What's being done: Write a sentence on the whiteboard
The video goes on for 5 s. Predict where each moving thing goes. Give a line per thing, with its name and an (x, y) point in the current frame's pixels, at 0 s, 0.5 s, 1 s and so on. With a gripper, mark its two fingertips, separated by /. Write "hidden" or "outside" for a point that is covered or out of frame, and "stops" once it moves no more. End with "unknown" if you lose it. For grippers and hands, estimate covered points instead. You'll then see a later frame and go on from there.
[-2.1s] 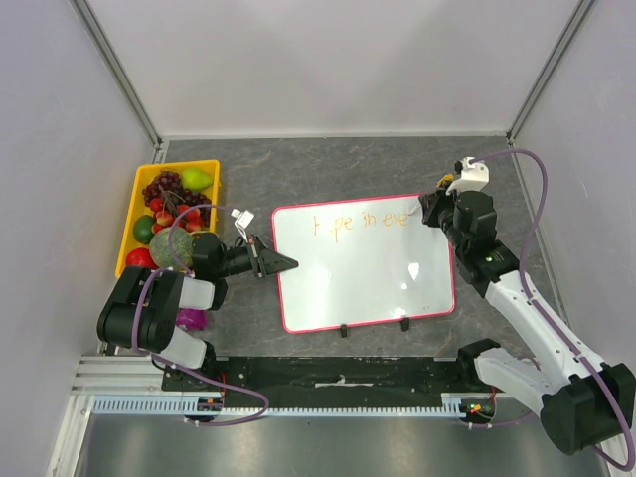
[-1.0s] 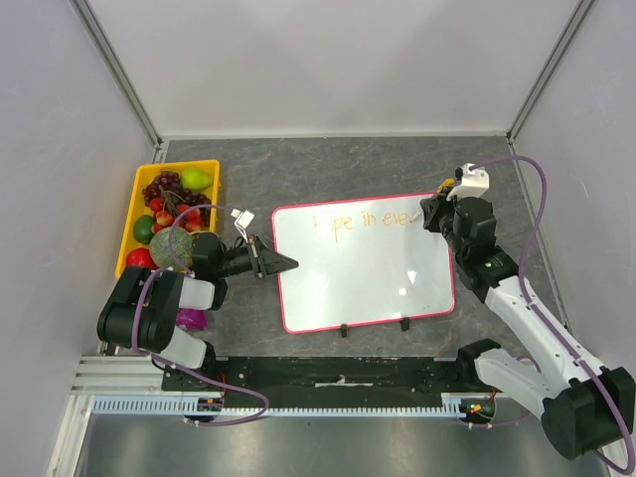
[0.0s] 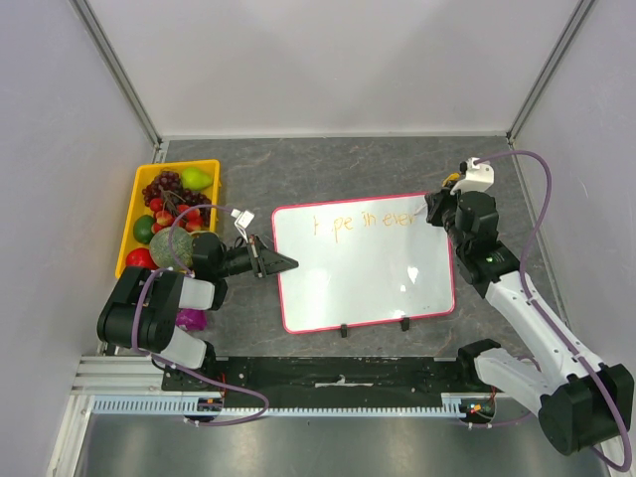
robot's right gripper: (433, 195)/(433, 195) (435, 192)/(435, 192) (434, 193)/(434, 193) (436, 204)/(436, 204) (440, 195)/(440, 195) (439, 197)/(439, 197) (435, 206)/(435, 206) (428, 210)/(428, 210) (437, 193)/(437, 193) (430, 198)/(430, 198) (426, 207)/(426, 207)

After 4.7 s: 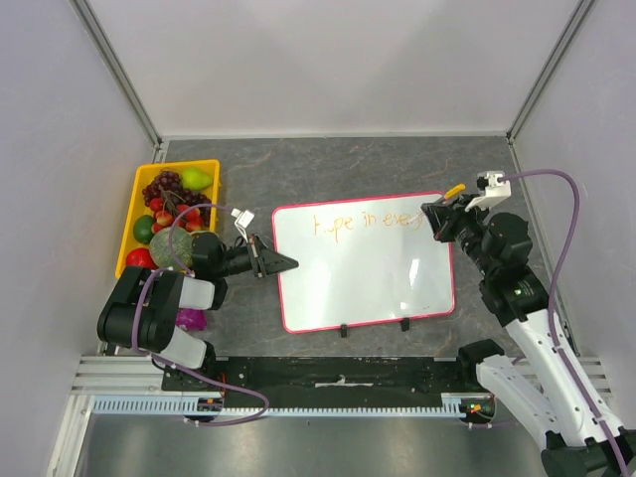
white marker with orange cap: (435, 204) (433, 209) (425, 207) (381, 227) (337, 247) (332, 240) (329, 234) (329, 232) (328, 236) (329, 242) (330, 243)
robot's right gripper: (427, 205)/(427, 205) (425, 209)/(425, 209) (417, 208)/(417, 208) (361, 210)/(361, 210) (331, 248)/(331, 248) (327, 241)/(327, 241) (324, 237)/(324, 237) (325, 231)/(325, 231) (324, 234)/(324, 234) (325, 242)/(325, 242) (325, 246)/(325, 246)

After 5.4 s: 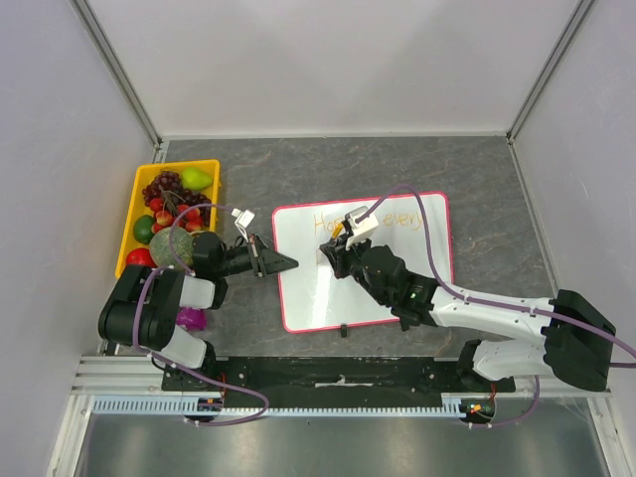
white marker with orange cap: (331, 243) (334, 239) (338, 239) (335, 242) (337, 242) (342, 241) (347, 241) (347, 238) (348, 236) (351, 234) (354, 234)
robot's right gripper: (326, 243)/(326, 243) (330, 237)/(330, 237) (334, 240)/(334, 240) (327, 245)/(327, 245) (340, 232)/(340, 232) (340, 235)/(340, 235) (341, 241)/(341, 241) (341, 242)/(341, 242) (344, 236)/(344, 236) (346, 234)/(346, 234) (350, 234)/(350, 234)

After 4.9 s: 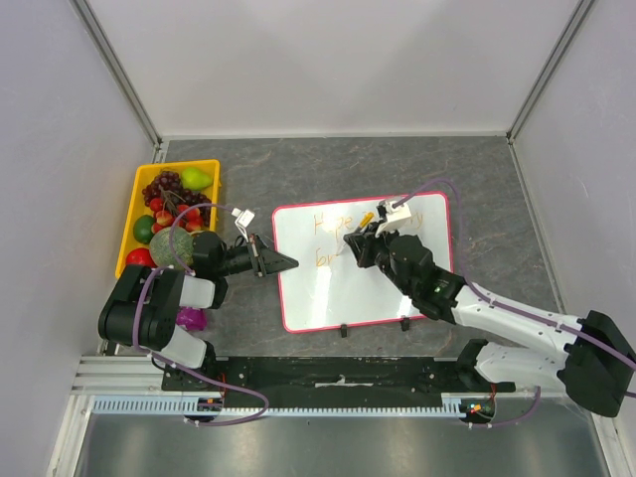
white marker with orange cap: (354, 235) (356, 233) (355, 238) (360, 238) (359, 234) (356, 236) (356, 240) (360, 241) (366, 239) stops
robot's right gripper: (350, 234)/(350, 234) (351, 233)/(351, 233) (349, 239)/(349, 239) (356, 238)/(356, 238) (355, 235)/(355, 235) (350, 236)/(350, 236) (351, 242)/(351, 242) (355, 242)/(355, 242) (364, 238)/(364, 238) stops

